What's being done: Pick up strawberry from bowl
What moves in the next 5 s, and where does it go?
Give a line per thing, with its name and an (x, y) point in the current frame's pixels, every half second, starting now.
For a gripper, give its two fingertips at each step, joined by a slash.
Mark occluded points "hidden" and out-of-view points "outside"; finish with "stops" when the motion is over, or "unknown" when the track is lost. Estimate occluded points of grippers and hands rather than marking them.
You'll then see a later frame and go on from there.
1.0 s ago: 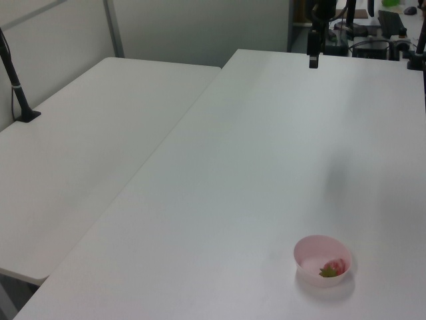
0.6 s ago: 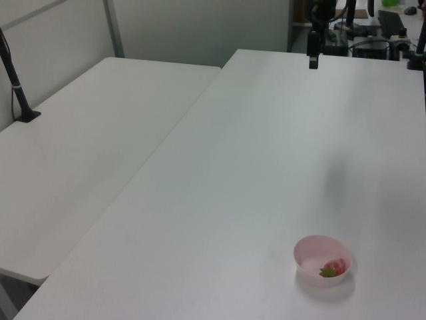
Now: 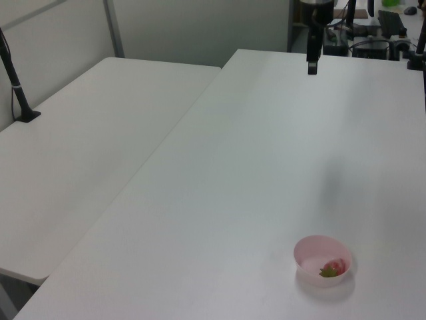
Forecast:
red strawberry with green leaves: (333, 268) (333, 268) (333, 268) (333, 268) (333, 268) (333, 268) (329, 267) (324, 264) (319, 261) (308, 219) (285, 135)
gripper: (315, 59)/(311, 75) (310, 110)/(321, 129) (321, 168)/(344, 191) (321, 218)/(346, 242) (324, 237)/(348, 260) (320, 247)/(343, 268) (319, 249)/(341, 271) (320, 255)/(335, 269) (320, 256)/(332, 267) (310, 218)/(321, 229) (288, 137)/(293, 145)

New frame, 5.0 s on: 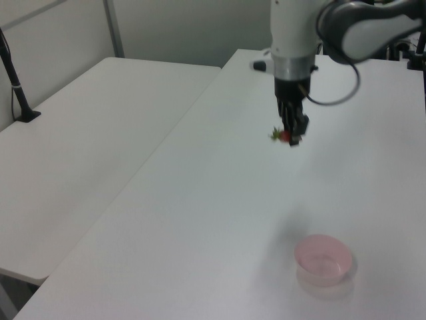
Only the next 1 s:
red strawberry with green leaves: (286, 136) (262, 129) (245, 140)
gripper: (288, 138)/(294, 146) (266, 129)/(268, 136) (245, 145)/(242, 152)

